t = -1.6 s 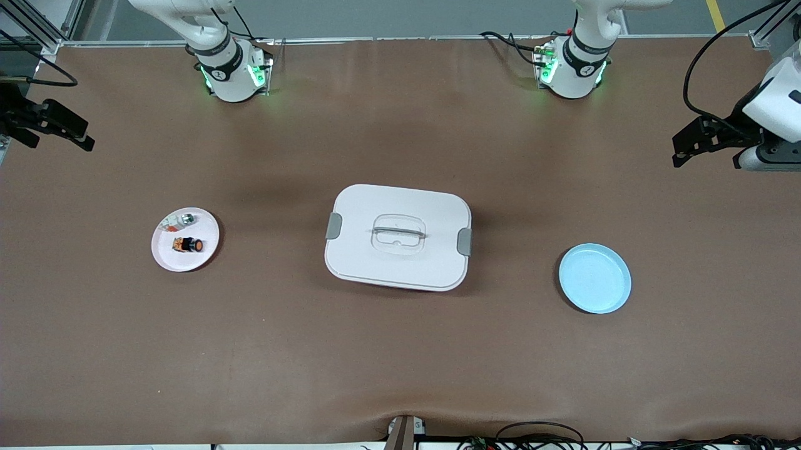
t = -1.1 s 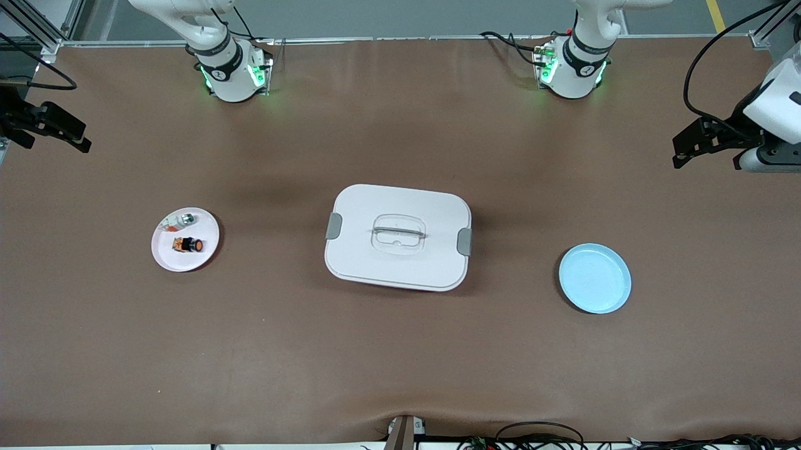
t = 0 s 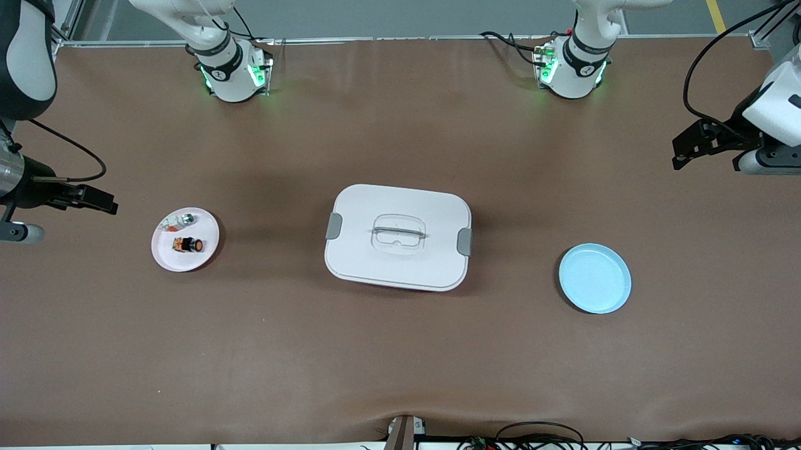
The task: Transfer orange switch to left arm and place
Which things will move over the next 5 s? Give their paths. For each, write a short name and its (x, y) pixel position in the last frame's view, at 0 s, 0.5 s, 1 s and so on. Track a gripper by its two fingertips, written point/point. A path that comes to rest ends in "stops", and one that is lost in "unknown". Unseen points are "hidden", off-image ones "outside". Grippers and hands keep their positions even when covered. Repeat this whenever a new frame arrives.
orange and black switch: (188, 245) (188, 245) (188, 245) (188, 245) (188, 245) (188, 245) (188, 245) (188, 245) (189, 242) (204, 236) (240, 227)
robot's right gripper: (68, 205)/(114, 210) (100, 226)/(139, 224) (128, 243)/(163, 240) (155, 242)/(186, 241) (162, 244)/(192, 243) (168, 245)/(197, 245) (171, 245)/(200, 245) (175, 245)/(199, 245) (178, 241)/(199, 242) (188, 232)/(210, 238) (236, 220)/(258, 232)

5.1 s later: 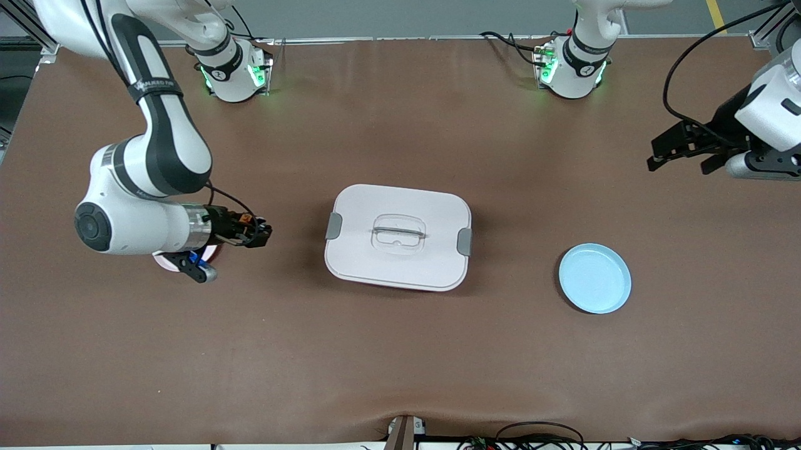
orange and black switch: (252, 224) (292, 210) (330, 200) (362, 200) (390, 202) (415, 204) (423, 204) (431, 204) (438, 204) (439, 205) (453, 213)
robot's left gripper: (650, 166)/(699, 169) (599, 155)/(640, 165) (541, 154)/(578, 166) (482, 155)/(514, 169) (447, 176)/(473, 187) (436, 187)/(454, 197) (433, 195)/(450, 206) (427, 194)/(443, 205) (426, 203)/(439, 213) stops
robot's right gripper: (248, 218)/(270, 232) (297, 206)/(316, 226) (335, 192)/(349, 219) (368, 196)/(378, 226) (394, 202)/(401, 234) (421, 201)/(426, 234) (429, 199)/(432, 233) (438, 203)/(440, 236) stops

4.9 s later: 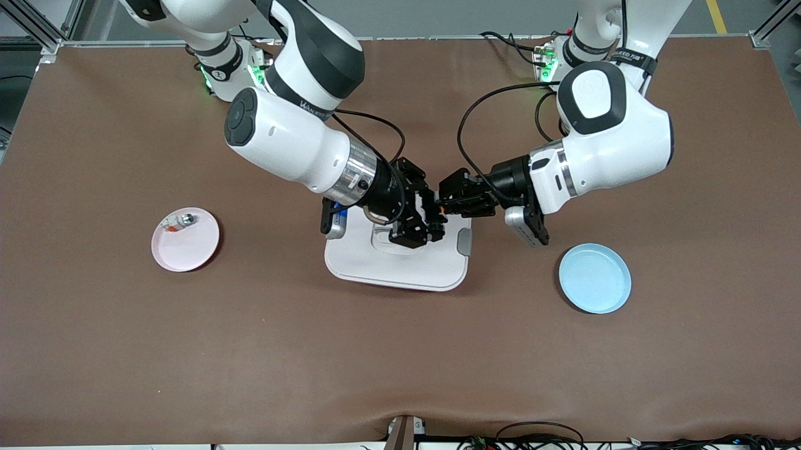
orange and black switch: (439, 205) (487, 233) (536, 261) (569, 279) (583, 281) (597, 284) stops
robot's left gripper: (424, 204)/(432, 211) (457, 224)/(467, 231) (520, 252)/(532, 261) (572, 267)/(582, 277) (596, 271)/(604, 283) (605, 274)/(611, 286) (600, 276)/(603, 288) (608, 273)/(608, 284) (603, 275)/(602, 286) (604, 273)/(604, 294) (627, 268)/(640, 303)
robot's right gripper: (438, 201)/(439, 237) (418, 198)/(424, 242) (328, 201)/(351, 237) (222, 203)/(256, 224) (139, 199)/(180, 208) (90, 199)/(137, 201) (88, 199)/(136, 201) (85, 201)/(133, 203) (86, 202)/(134, 204) (80, 199)/(127, 203) (63, 189)/(111, 195)

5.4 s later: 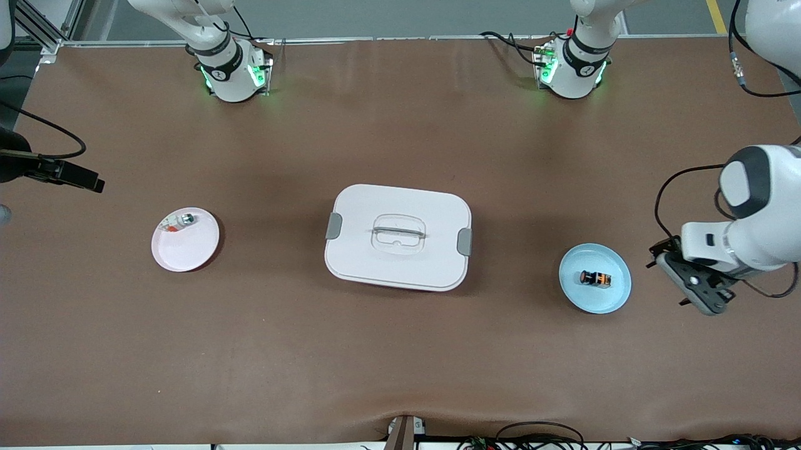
robot's left gripper: (651, 266)/(682, 300) (674, 254)/(719, 276) (673, 247)/(721, 253) (673, 240)/(724, 240) (682, 205)/(737, 203) (694, 154)/(749, 150) (685, 137)/(739, 135) (675, 136)/(728, 135) stops
robot's right gripper: (51, 177)/(101, 186) (46, 178)/(96, 186) (44, 171)/(95, 173) (44, 171)/(95, 172) (40, 172)/(91, 174) (42, 166)/(92, 168) (45, 164)/(95, 166) (44, 162)/(94, 164) (36, 161)/(87, 163) stops

